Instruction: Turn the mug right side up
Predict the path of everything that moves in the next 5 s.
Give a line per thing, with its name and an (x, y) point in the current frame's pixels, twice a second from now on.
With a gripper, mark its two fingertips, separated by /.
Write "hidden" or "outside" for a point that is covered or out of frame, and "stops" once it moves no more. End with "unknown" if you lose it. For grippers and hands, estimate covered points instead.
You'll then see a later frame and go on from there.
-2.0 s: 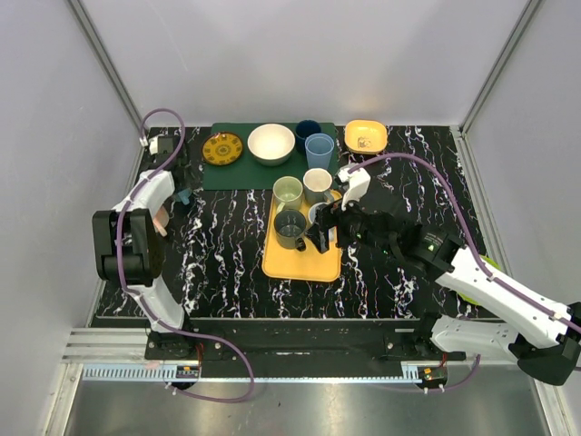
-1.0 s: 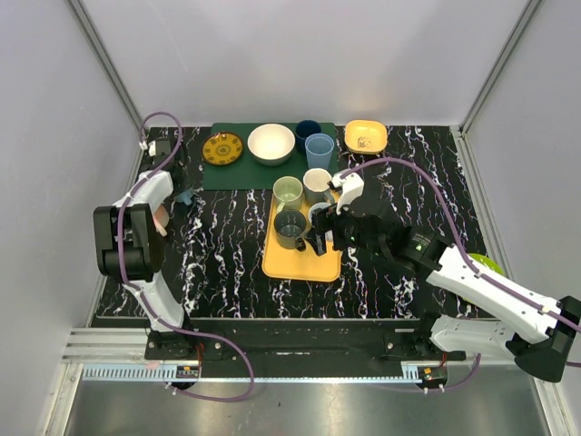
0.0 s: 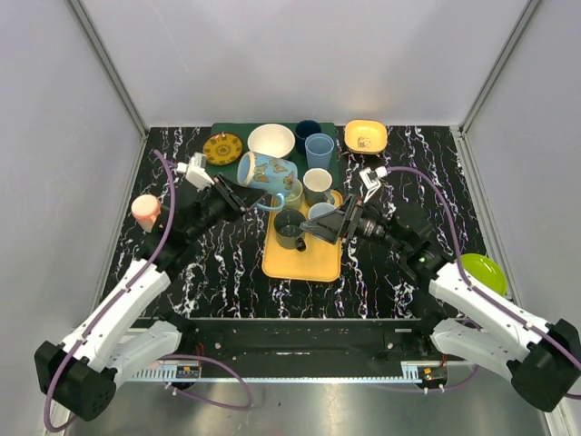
blue butterfly mug: (268, 176) (297, 182) (291, 177) (285, 175) (306, 195) (331, 231) (327, 243) (323, 250) stops
robot's left gripper: (262, 192)/(265, 190) (286, 201)/(288, 200) (285, 200)/(287, 199) (283, 200)/(285, 200) (260, 201)/(267, 199) (214, 220)/(228, 214) (209, 230)/(225, 223) (203, 236)/(219, 229) (201, 240)/(218, 233) (199, 243)/(217, 236) (168, 239)/(189, 226)
robot's right gripper: (302, 224)/(310, 221) (294, 217)/(296, 216) (290, 207)/(291, 207) (291, 199)/(291, 200) (310, 216)/(311, 215) (343, 251)/(348, 249) (339, 266)/(345, 263) (333, 262)/(339, 259) (332, 264)/(337, 261) (320, 264)/(339, 255) (318, 244)/(339, 234)

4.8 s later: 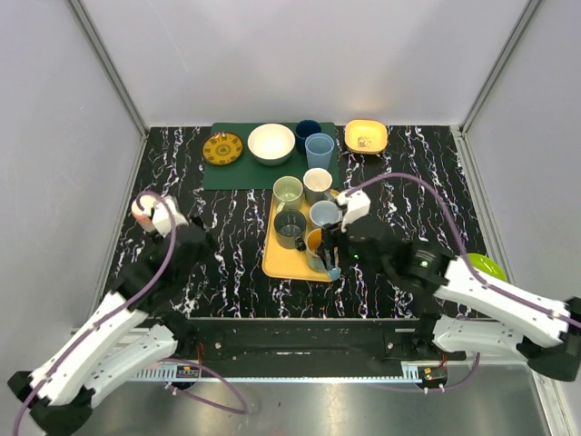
pink mug: (149, 213) (149, 213) (149, 213) (149, 213) (148, 210) (160, 192) (226, 185) (260, 187) (262, 187) (259, 189) (264, 214)
robot's left gripper: (188, 242)/(211, 232) (151, 240)/(176, 219) (151, 232)/(169, 217) (148, 222)/(160, 212) (153, 219)/(155, 217) (160, 209)/(162, 206) (242, 204)/(244, 203) (257, 208)/(258, 208) (262, 210)/(262, 210) (259, 210)/(259, 210) (220, 216)/(227, 213)
robot's right gripper: (317, 250)/(339, 241) (314, 242)/(335, 231) (316, 237)/(338, 225) (316, 238)/(338, 225) (317, 238)/(339, 226) (312, 239)/(334, 227) (288, 238)/(304, 228) (276, 232)/(280, 229) (265, 218)/(268, 216) (262, 217)/(263, 216) (284, 228)/(287, 226)

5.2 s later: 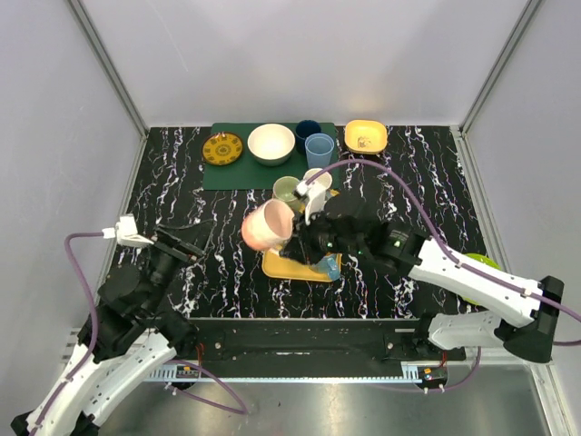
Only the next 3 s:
pink mug: (268, 226) (280, 260) (281, 262) (284, 257) stops
robot's left gripper: (203, 227)/(215, 220) (197, 246)/(212, 236) (198, 250)/(213, 240) (199, 250)/(214, 241) (199, 251)/(215, 240) (197, 252)/(222, 236) unknown
robot's right gripper: (283, 251)/(286, 249) (297, 278)/(300, 276) (298, 281)/(301, 278) (301, 273)/(304, 271) (288, 277)/(308, 263) (317, 215)/(353, 203) unknown

